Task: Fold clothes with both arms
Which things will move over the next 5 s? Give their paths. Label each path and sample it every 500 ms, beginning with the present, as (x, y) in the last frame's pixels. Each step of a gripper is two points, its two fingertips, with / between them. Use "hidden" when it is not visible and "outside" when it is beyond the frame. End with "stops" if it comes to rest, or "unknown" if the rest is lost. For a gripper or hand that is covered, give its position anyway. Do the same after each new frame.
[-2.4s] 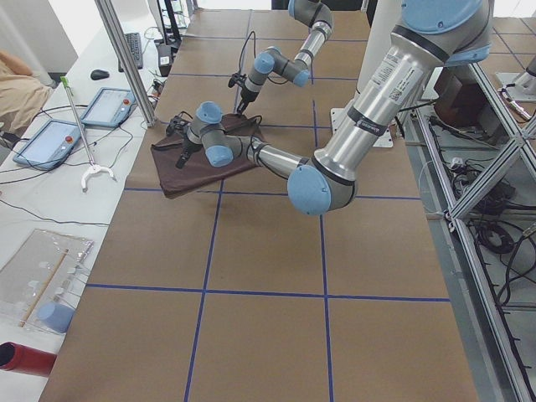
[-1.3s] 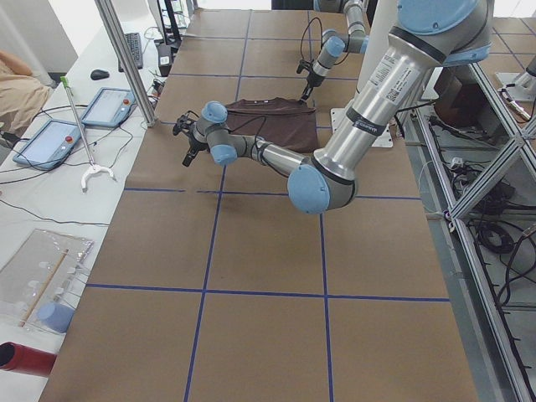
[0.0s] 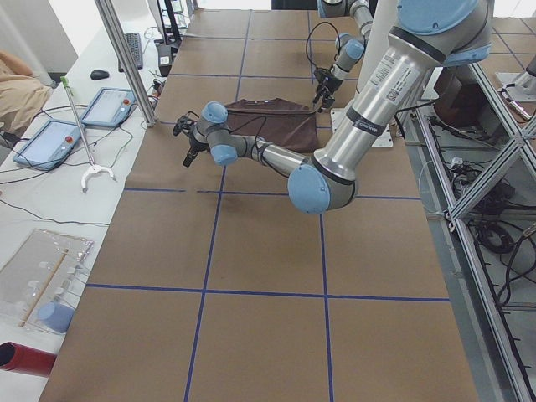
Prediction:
robot's left gripper: (186, 165)/(196, 150) (186, 165)/(196, 150) (186, 165)/(196, 150) (187, 166)/(196, 151) (187, 166)/(196, 151) (187, 166)/(196, 151) (187, 166)/(196, 151) (187, 165)/(197, 150) (201, 156)/(209, 140) (248, 147)/(252, 128) (280, 136)/(280, 121)
robot's right gripper: (319, 113)/(314, 104) (318, 113)/(314, 107) (317, 114)/(314, 109) (315, 112)/(314, 111) (312, 111)/(312, 111) (311, 109)/(311, 109) (314, 106)/(314, 106) (317, 105)/(316, 101) (311, 93)/(308, 87) (298, 82)/(298, 79) (294, 79)/(294, 76)

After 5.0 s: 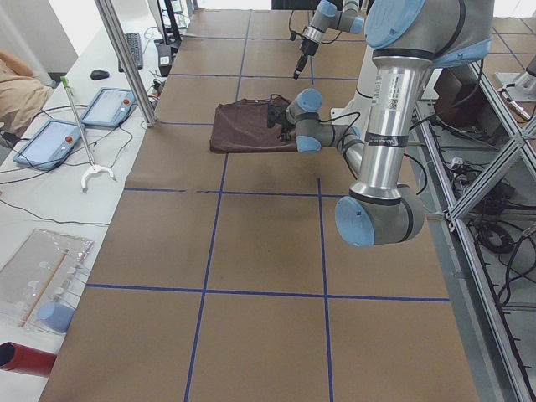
robot's left gripper: (280, 136)/(280, 121) (284, 138)/(286, 118) (290, 139)/(286, 127) (306, 148)/(302, 138) (313, 151)/(310, 142) (319, 149)/(315, 140) (317, 147)/(316, 144) (316, 143)/(316, 143) (317, 139)/(316, 139) stops
robot's right gripper: (294, 79)/(294, 76) (293, 78)/(293, 75) (292, 79)/(293, 76) (292, 79)/(293, 76) (292, 79)/(293, 76) (292, 79)/(293, 76) (292, 79)/(293, 76) (292, 81)/(293, 77) (293, 92)/(299, 87) (299, 102)/(304, 95) (303, 106)/(307, 100)

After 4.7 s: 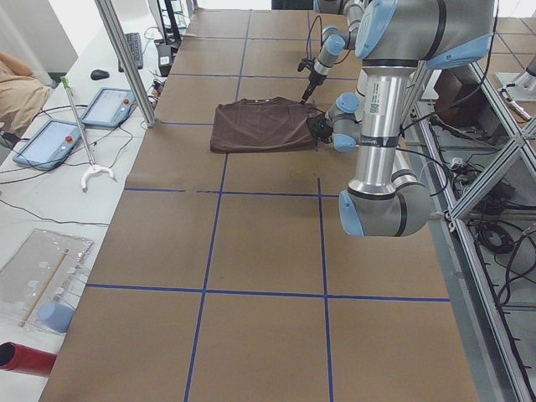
dark brown T-shirt: (265, 126) (265, 126) (265, 126) (266, 126) (270, 124) (274, 121) (276, 121) (275, 124) (273, 127) stops
robot's left gripper: (316, 137)/(316, 137) (316, 138)/(316, 137) (316, 138)/(316, 137) (316, 137)/(316, 137) (316, 137)/(316, 137) (319, 124)/(319, 123) (329, 103)/(328, 103) (312, 107)/(312, 107) (284, 114)/(284, 114) (265, 128)/(265, 128) (255, 144)/(255, 144)
robot's right gripper: (302, 104)/(306, 97) (304, 107)/(308, 100) (305, 109)/(309, 102) (306, 108)/(308, 104) (306, 107)/(307, 107) (306, 100)/(306, 99) (315, 78)/(315, 78) (306, 84)/(307, 84) (285, 87)/(285, 87) (268, 99)/(268, 98) (262, 104)/(262, 103)

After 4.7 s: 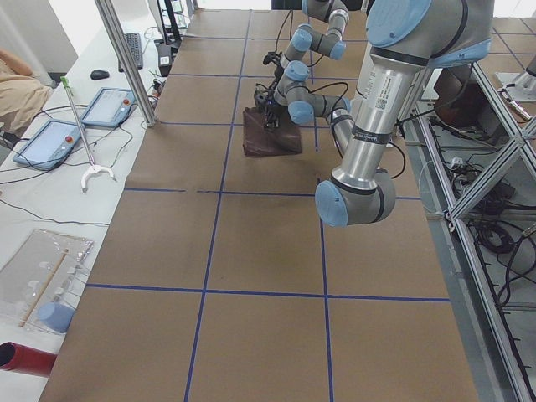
robot's left gripper: (260, 136)/(259, 135) (254, 146)/(254, 145) (252, 146)/(251, 142) (245, 149)/(247, 134) (245, 149)/(247, 132) (246, 148)/(247, 131) (247, 147)/(248, 130) (257, 143)/(258, 127) (268, 144)/(269, 128) (268, 148)/(269, 133) (257, 149)/(258, 135)
robot's right gripper: (264, 101)/(265, 101) (261, 105)/(262, 104) (259, 107)/(262, 103) (262, 113)/(268, 103) (264, 123)/(267, 111) (252, 118)/(255, 105) (238, 109)/(243, 97) (236, 105)/(241, 94) stops

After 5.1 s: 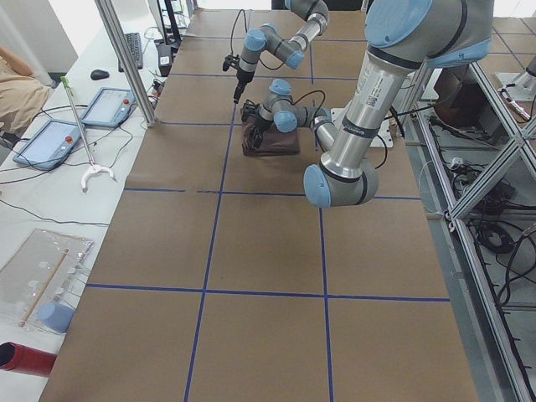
robot's left gripper: (251, 150)/(252, 136) (228, 153)/(231, 140) (227, 143)/(231, 129) stops
robot's right gripper: (236, 103)/(241, 92) (237, 101)/(242, 91) (247, 109)/(252, 100) (254, 112)/(256, 107) (254, 112)/(255, 108) (253, 110)/(253, 110) (250, 107)/(250, 107) (250, 109)/(252, 105) (250, 113)/(254, 108) stops

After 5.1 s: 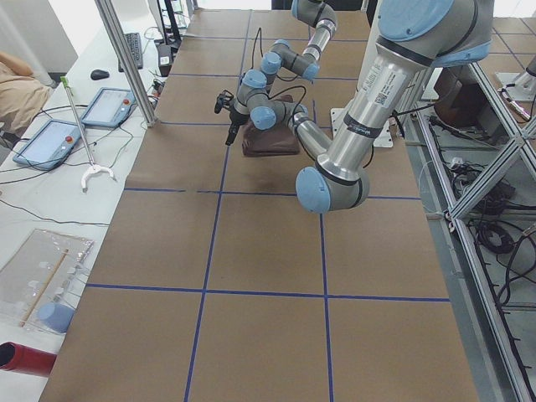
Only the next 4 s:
dark brown T-shirt: (271, 127) (270, 127) (269, 125) (264, 122) (260, 118) stops
robot's left gripper: (227, 145)/(232, 130) (227, 145)/(232, 130) (228, 145)/(232, 131) (228, 146)/(232, 131) (228, 145)/(232, 131) (230, 145)/(235, 130) (239, 144)/(244, 129) (235, 159)/(245, 145) (230, 203)/(239, 183)
robot's right gripper: (254, 114)/(257, 108) (256, 113)/(257, 111) (249, 107)/(249, 106) (245, 104)/(245, 104) (241, 101)/(241, 101) (234, 100)/(238, 93) (236, 82)/(240, 71) (253, 40)/(253, 29) (270, 11)/(269, 1)

